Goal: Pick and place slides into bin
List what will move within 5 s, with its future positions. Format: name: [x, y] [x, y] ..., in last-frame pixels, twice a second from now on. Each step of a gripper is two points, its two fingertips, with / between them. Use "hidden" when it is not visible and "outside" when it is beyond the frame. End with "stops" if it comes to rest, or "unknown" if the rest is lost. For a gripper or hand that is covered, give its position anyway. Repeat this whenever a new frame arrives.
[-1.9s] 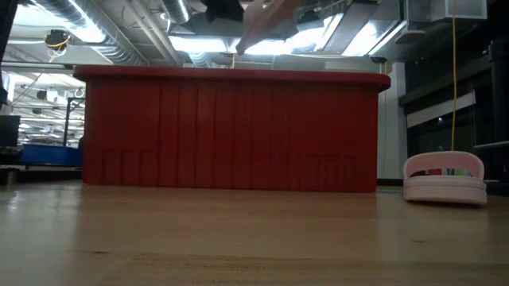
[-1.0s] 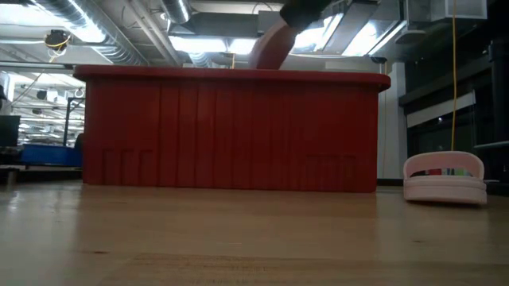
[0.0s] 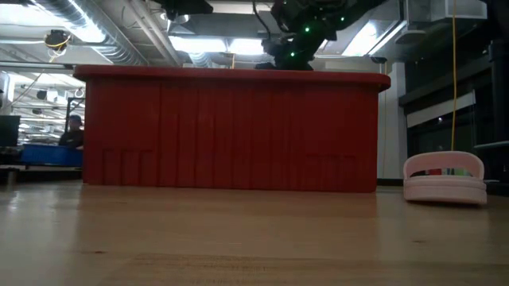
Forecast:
right gripper: [267, 89]/[280, 102] [269, 105]/[282, 116] [274, 115]/[286, 125] [282, 124]/[295, 133] [289, 128]/[302, 136] [288, 130]/[307, 138] [285, 129]/[314, 140] [283, 122]/[312, 132] [276, 102]/[300, 112] [291, 73]/[305, 79] [323, 50]/[327, 50]

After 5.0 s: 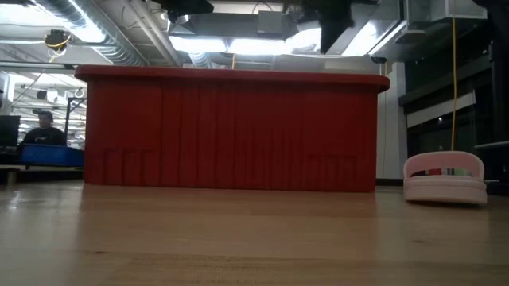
left gripper: [175, 22]/[170, 22] [175, 22]/[170, 22] [177, 19]/[172, 19] [181, 14]/[177, 14] outside outside outside outside outside outside outside
right gripper: [321, 52]/[325, 53] [354, 34]/[359, 34] [398, 55]/[407, 56] [429, 75]/[445, 76] [439, 106]/[458, 108] [438, 124]/[463, 125] [437, 142]/[468, 143] [435, 153]/[471, 153] [431, 159]/[472, 159] [425, 167]/[472, 167] [422, 172]/[472, 172]

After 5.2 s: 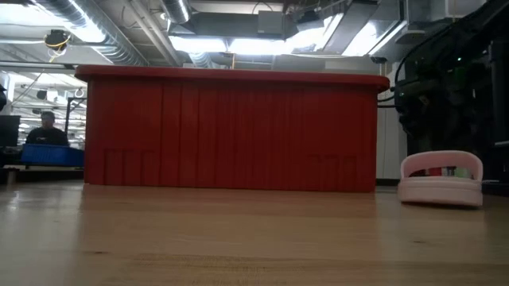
pink slide sandal: [441, 180] [437, 181] [427, 181] [419, 181] [420, 183] [426, 177] [438, 159] [454, 136] [429, 85] [391, 44] [347, 33]
right gripper: [422, 173]/[471, 173] [418, 174]/[472, 173] [420, 174]/[471, 174] [422, 175]/[467, 175] [430, 175]/[457, 178] [439, 162]/[456, 169] [448, 131]/[462, 134] [455, 95]/[469, 87] [434, 48]/[450, 44] [403, 12]/[421, 11] [360, 6]/[376, 7]

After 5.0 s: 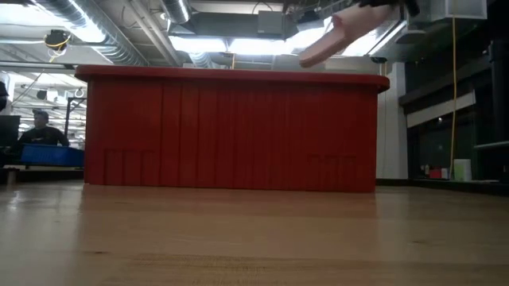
pink slide sandal: [347, 33] [297, 16] [286, 15] [275, 14] [268, 13] [263, 11] [248, 11] [231, 9] stops
left gripper: outside [238, 2]/[222, 8] [244, 8]/[227, 13] [249, 14]/[232, 19] [251, 16]/[234, 20] [245, 11]/[228, 15] [231, 6]/[212, 12] [207, 1]/[191, 3] outside outside outside
right gripper: [360, 6]/[376, 7] [320, 0]/[338, 2] [311, 0]/[329, 3] [303, 0]/[320, 4] [297, 0]/[314, 5] [293, 0]/[310, 5] [280, 1]/[296, 9] [272, 0]/[285, 10] stops

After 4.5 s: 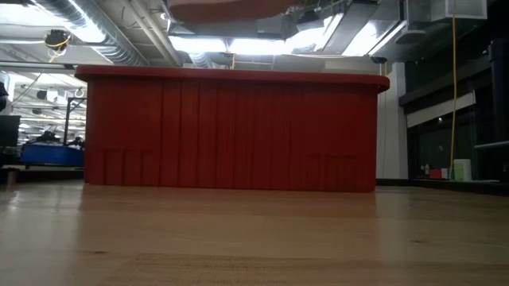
pink slide sandal: [231, 6] [231, 6] [231, 8] [227, 6] [221, 3] [239, 8] [258, 12] [294, 34] [291, 68] [298, 77] hidden
right gripper: [275, 0]/[288, 11] [275, 0]/[288, 12] [275, 0]/[288, 12] [274, 0]/[286, 10] [273, 0]/[285, 9] [276, 0]/[287, 10] [278, 0]/[289, 12] [316, 2]/[331, 13] [297, 43]/[316, 52] [297, 53]/[314, 60] [300, 75]/[317, 80]

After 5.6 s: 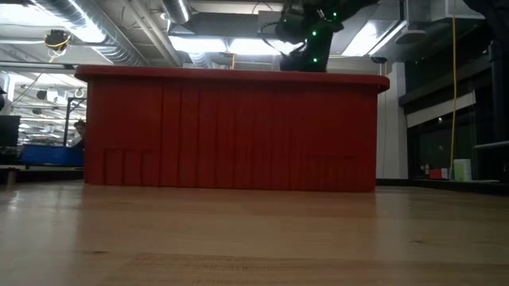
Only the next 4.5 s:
right gripper: [302, 102]/[319, 106] [304, 105]/[321, 110] [306, 109]/[323, 113] [308, 113]/[324, 117] [310, 120]/[326, 124] [311, 127]/[327, 132] [308, 129]/[329, 136] [304, 128]/[333, 137] [300, 120]/[331, 129] [294, 95]/[324, 103]

